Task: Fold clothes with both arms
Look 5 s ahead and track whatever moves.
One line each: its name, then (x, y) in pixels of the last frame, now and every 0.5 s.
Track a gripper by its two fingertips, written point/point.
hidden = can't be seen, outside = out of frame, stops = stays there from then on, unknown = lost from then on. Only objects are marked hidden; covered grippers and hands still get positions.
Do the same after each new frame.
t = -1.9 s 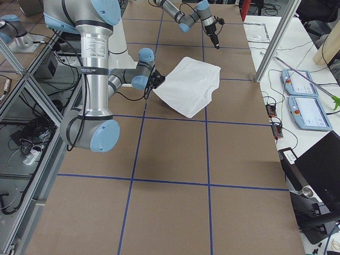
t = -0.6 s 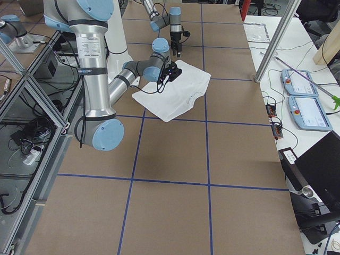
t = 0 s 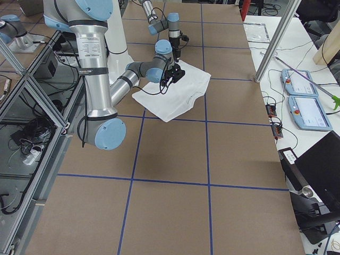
white garment: (174, 90) (180, 87) (187, 83) (194, 79) stops
robot's left gripper: (174, 60)/(177, 62) (177, 62)/(178, 63) (184, 60)/(184, 60) (215, 59)/(215, 59) (223, 57)/(226, 58) (219, 55)/(223, 56) (219, 55)/(222, 56) (219, 54)/(222, 56) (218, 54)/(222, 55) (218, 54)/(222, 55) (213, 53)/(217, 54)
robot's right gripper: (177, 78)/(167, 86) (177, 78)/(167, 86) (177, 77)/(167, 86) (178, 76)/(168, 85) (179, 75)/(170, 83) (173, 79)/(164, 86) (168, 83)/(158, 89) (166, 84)/(157, 91) (165, 86)/(157, 92) (162, 89)/(161, 90) (161, 87)/(160, 88)

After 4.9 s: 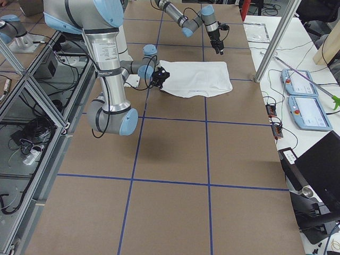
white garment: (195, 79) (194, 80) (193, 80) (193, 80) (191, 81) (187, 81) (183, 82) (188, 82) (194, 82) (195, 81) (197, 81)
robot's left gripper: (217, 53)/(221, 54) (193, 56)/(196, 56) (165, 60)/(168, 61) (155, 63)/(158, 65) (156, 65)/(156, 65) (151, 56)/(151, 57) (153, 50)/(153, 50) (185, 52)/(186, 52) (208, 57)/(208, 57) (223, 42)/(226, 44) (221, 31)/(223, 35)
robot's right gripper: (162, 88)/(161, 88) (160, 87)/(159, 87) (159, 85)/(159, 86) (158, 85)/(158, 85) (158, 85)/(157, 85) (147, 82)/(147, 82) (152, 71)/(151, 72) (183, 71)/(182, 72) (202, 80)/(201, 81) (225, 95)/(222, 101) (234, 108)/(230, 119)

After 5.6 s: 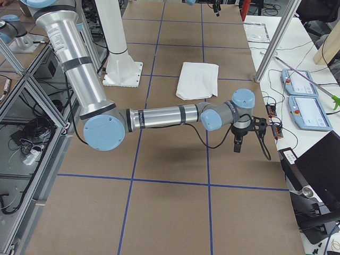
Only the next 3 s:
robot's left gripper: (220, 8)/(218, 14) outside outside outside outside outside outside
robot's right gripper: (237, 140)/(236, 156) (221, 157)/(221, 176) (207, 152)/(209, 169) (205, 148)/(208, 164) (203, 144)/(206, 160) (202, 143)/(204, 160) (200, 143)/(203, 159)

